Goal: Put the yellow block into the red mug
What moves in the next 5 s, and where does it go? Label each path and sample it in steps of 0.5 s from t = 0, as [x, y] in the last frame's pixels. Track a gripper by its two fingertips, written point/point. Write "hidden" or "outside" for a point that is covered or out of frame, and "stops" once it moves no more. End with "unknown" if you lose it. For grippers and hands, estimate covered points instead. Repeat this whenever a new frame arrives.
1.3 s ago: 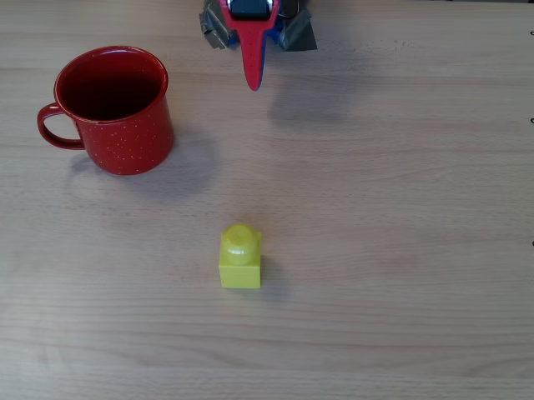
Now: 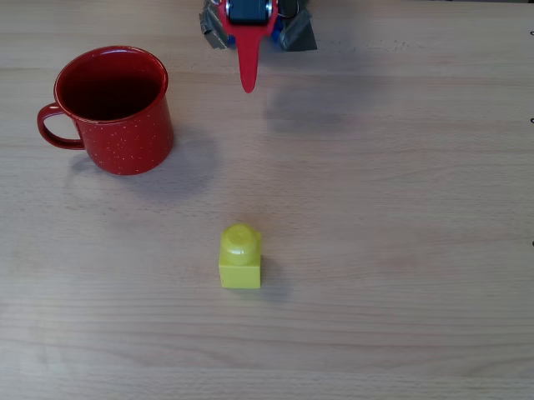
yellow block: [240, 257] [240, 257] [240, 257] [240, 257] [240, 257] [239, 245] [236, 225] [233, 206] [215, 124] [164, 66] [104, 33]
red and blue gripper: [248, 92]/[249, 86] [232, 119]/[237, 109] [215, 147]/[225, 132] [223, 208]/[231, 178] [231, 270]/[236, 225] [234, 283]/[238, 237] [234, 263]/[237, 226] [234, 243]/[236, 215] [214, 169]/[220, 145] [156, 112]/[174, 90] [88, 71]/[118, 51]

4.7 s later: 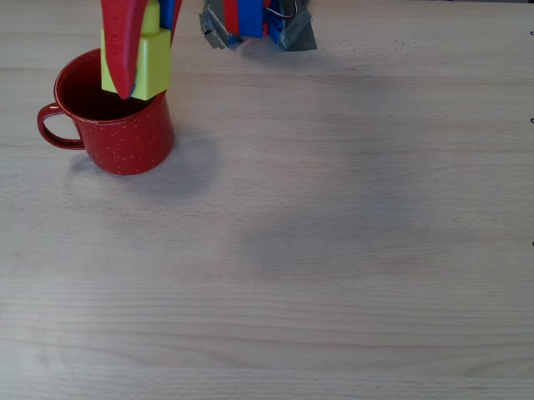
yellow block: [136, 53] [83, 19] [93, 32] [103, 46] [119, 74] [136, 105] stops
red and blue gripper: [124, 97]/[149, 76] [64, 53]/[98, 35] [76, 66]/[109, 45] [89, 79]/[119, 54] [92, 93]/[126, 65] [88, 89]/[125, 63] [124, 62]/[131, 63] [195, 101]/[200, 103] [242, 94]/[244, 94] [248, 79]/[249, 79] [244, 78]/[245, 77]

